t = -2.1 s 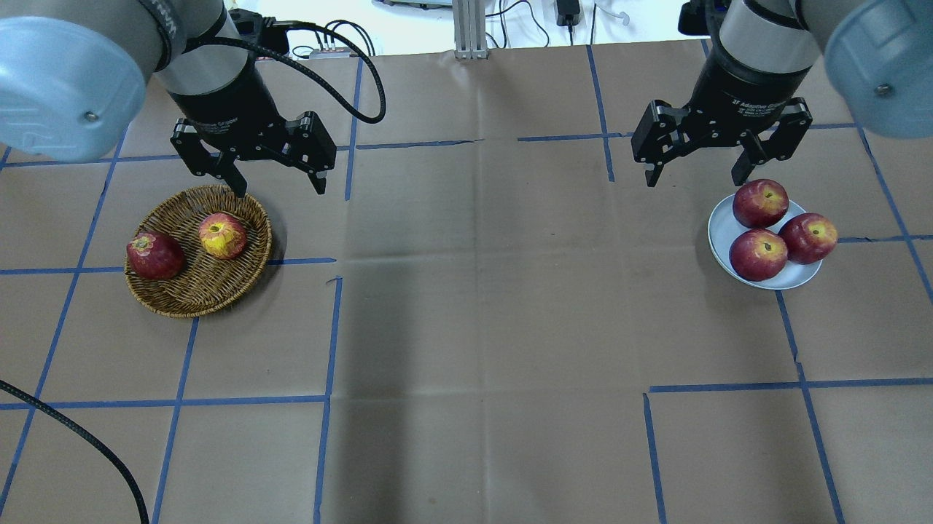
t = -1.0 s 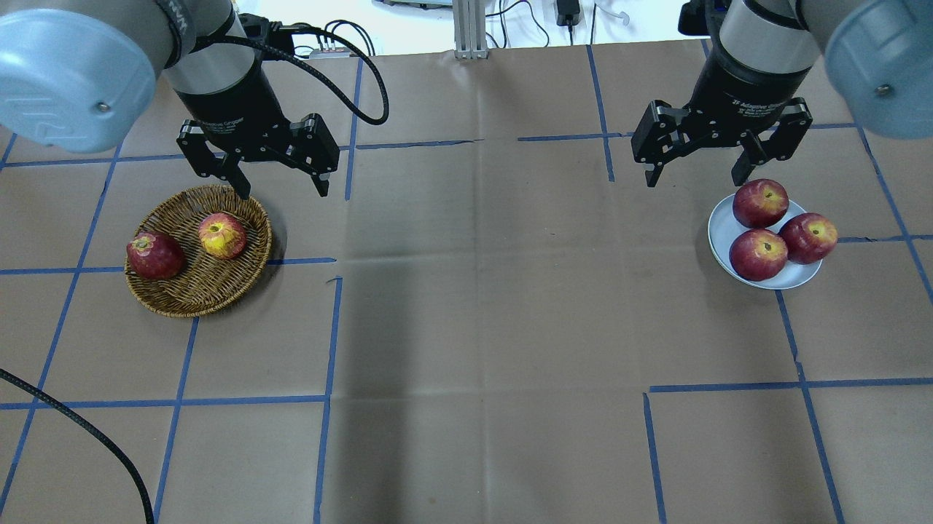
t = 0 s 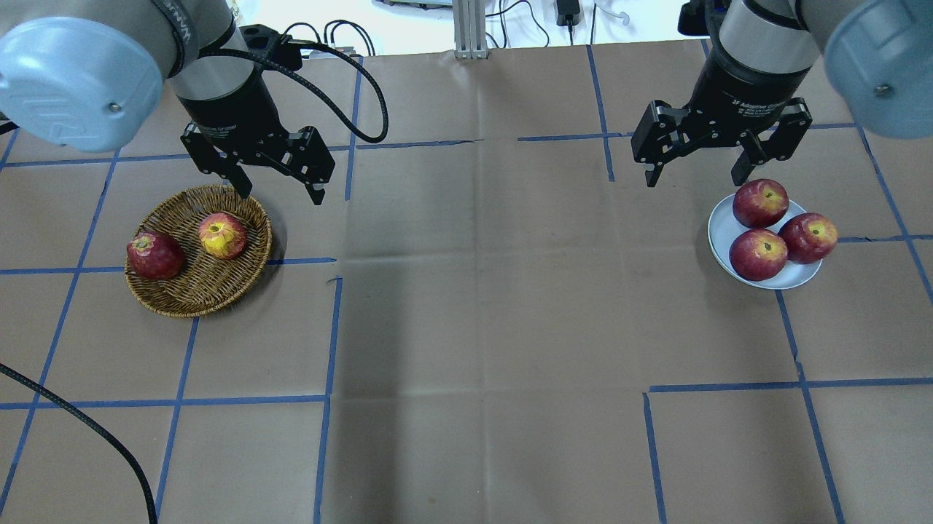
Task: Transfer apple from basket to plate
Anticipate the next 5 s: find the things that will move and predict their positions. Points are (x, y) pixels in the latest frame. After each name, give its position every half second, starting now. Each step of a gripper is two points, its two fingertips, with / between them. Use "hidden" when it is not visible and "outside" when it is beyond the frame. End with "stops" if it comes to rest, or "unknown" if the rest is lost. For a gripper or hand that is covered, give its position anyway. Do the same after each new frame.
red-yellow apple: (222, 234) (222, 234) (222, 234) (222, 234) (222, 234) (222, 234) (222, 230) (227, 219) (323, 224) (413, 235) (441, 240)
robot's left gripper: (251, 190)/(315, 198) (231, 174)/(276, 195) (216, 173)/(244, 200) (201, 191)/(225, 220) (203, 213)/(227, 241) (207, 222)/(230, 248) (212, 226)/(231, 248) (214, 209)/(232, 225) (328, 212)/(357, 223) (415, 238)/(446, 241) (452, 239)/(481, 242)

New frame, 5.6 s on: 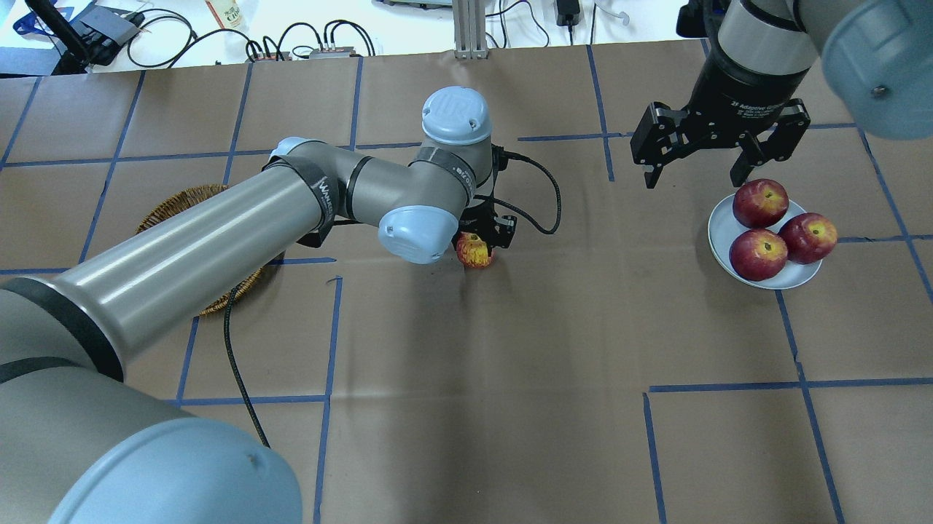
robot's left gripper: (459, 244)/(487, 248) (449, 237)/(496, 244) (415, 202)/(470, 209) (250, 154)/(315, 169) (172, 184)/(248, 194) (184, 197)/(258, 200) (196, 206)/(268, 210) (217, 185)/(288, 195) (214, 178)/(287, 188) stops
robot's right gripper: (652, 181)/(731, 180) (652, 181)/(731, 180) (652, 181)/(731, 180) (650, 177)/(729, 176) (604, 164)/(679, 162) (486, 157)/(553, 156) (447, 181)/(506, 180) (453, 211)/(506, 211) (461, 232)/(512, 231) (459, 239)/(509, 238) (464, 242)/(496, 241)

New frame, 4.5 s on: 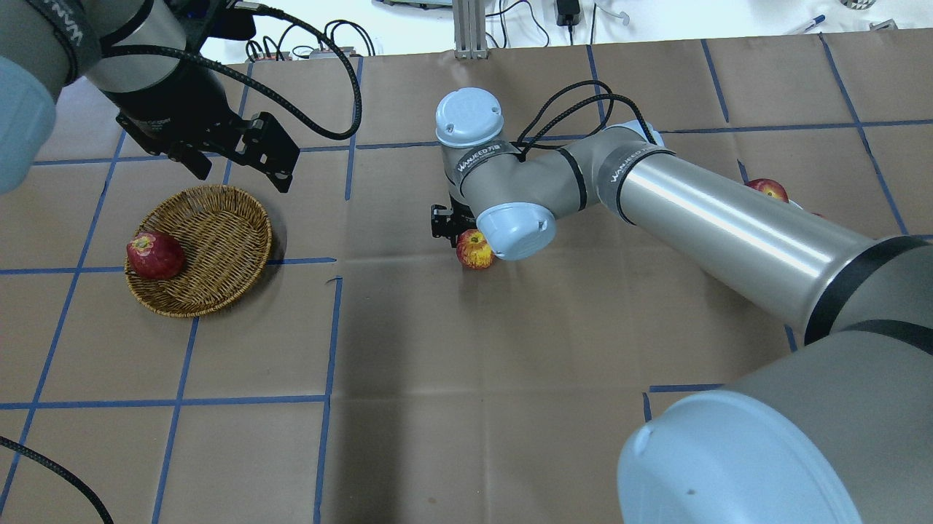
red-yellow apple: (475, 246) (477, 241) (479, 212) (541, 196) (649, 200) (758, 203) (808, 211) (796, 213) stops
robot's right gripper: (459, 239)/(509, 238) (464, 242)/(495, 241) (466, 197)/(497, 196) (571, 151)/(606, 147) (726, 165)/(761, 158) (787, 197)/(818, 189) (787, 211)/(818, 203) (780, 213)/(821, 202) (788, 186)/(844, 170) (766, 145)/(829, 130) (678, 167)/(754, 156)

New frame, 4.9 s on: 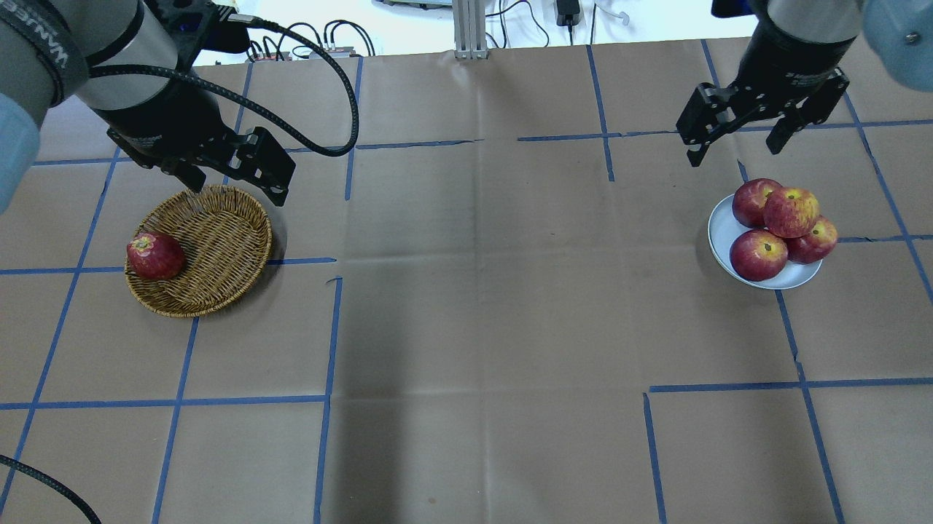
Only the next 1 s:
robot's right gripper: (687, 162)/(762, 152) (661, 193)/(739, 185) (661, 204)/(739, 195)

